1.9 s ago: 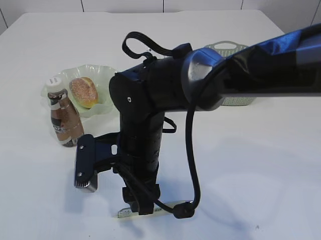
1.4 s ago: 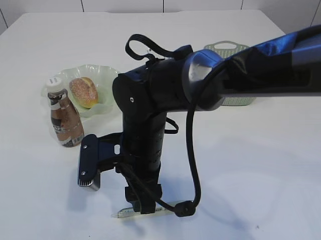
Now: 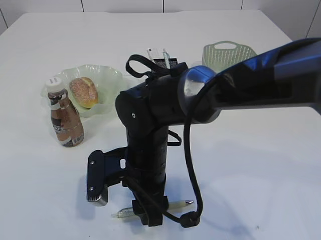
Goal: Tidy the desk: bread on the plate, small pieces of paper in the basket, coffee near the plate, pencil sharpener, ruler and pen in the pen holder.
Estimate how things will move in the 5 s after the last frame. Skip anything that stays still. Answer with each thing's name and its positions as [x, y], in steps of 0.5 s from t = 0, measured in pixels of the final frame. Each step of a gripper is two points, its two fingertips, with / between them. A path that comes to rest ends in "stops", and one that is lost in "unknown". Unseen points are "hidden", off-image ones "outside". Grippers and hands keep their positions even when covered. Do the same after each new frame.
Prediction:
pale yellow pen: [152, 209] [152, 209] [152, 209] [152, 210] [152, 210] [152, 214] [153, 214] [154, 211] [155, 210] [151, 198] [139, 165]
robot's right gripper: [147, 222]/[142, 198] [148, 225]/[143, 201] [151, 230]/[146, 205] [152, 231]/[147, 207] [147, 231]/[143, 207] [142, 226]/[141, 216] [141, 225]/[141, 217] [140, 213]/[142, 206] [139, 209]/[143, 203] [141, 210]/[146, 204] [128, 159]/[135, 155]

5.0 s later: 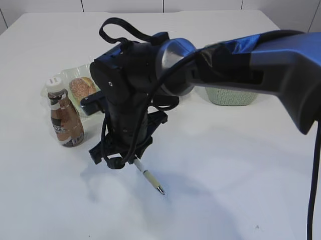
pale yellow pen: [139, 165] [129, 132] [134, 98] [144, 62] [141, 28] [150, 11] [154, 20] [151, 33] [153, 40] [157, 48] [162, 46]
robot's right gripper: [128, 159]/[135, 155] [117, 125]/[123, 121] [113, 84]/[120, 80] [127, 43]/[133, 40] [134, 6]/[140, 3] outside [142, 8]/[147, 5] [147, 24]/[152, 21] [150, 28]/[154, 25] [151, 41]/[156, 38] [159, 39]/[163, 36]

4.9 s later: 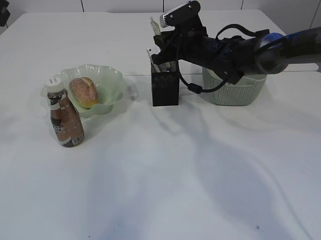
pale yellow pen: [161, 46] [164, 48] [165, 51] [166, 54] [166, 57] [166, 69] [166, 73] stops
robot's left gripper: outside outside outside/[1, 12] outside/[2, 11] outside/[4, 9] outside/[6, 8] outside/[8, 2] outside outside outside outside
robot's right gripper: [158, 39]/[163, 36] [162, 41]/[167, 39] [163, 42]/[168, 40] [164, 44]/[169, 42] [164, 48]/[172, 45] [169, 56]/[180, 52] [191, 33]/[204, 29] [214, 3]/outside outside [273, 8]/[295, 1] outside

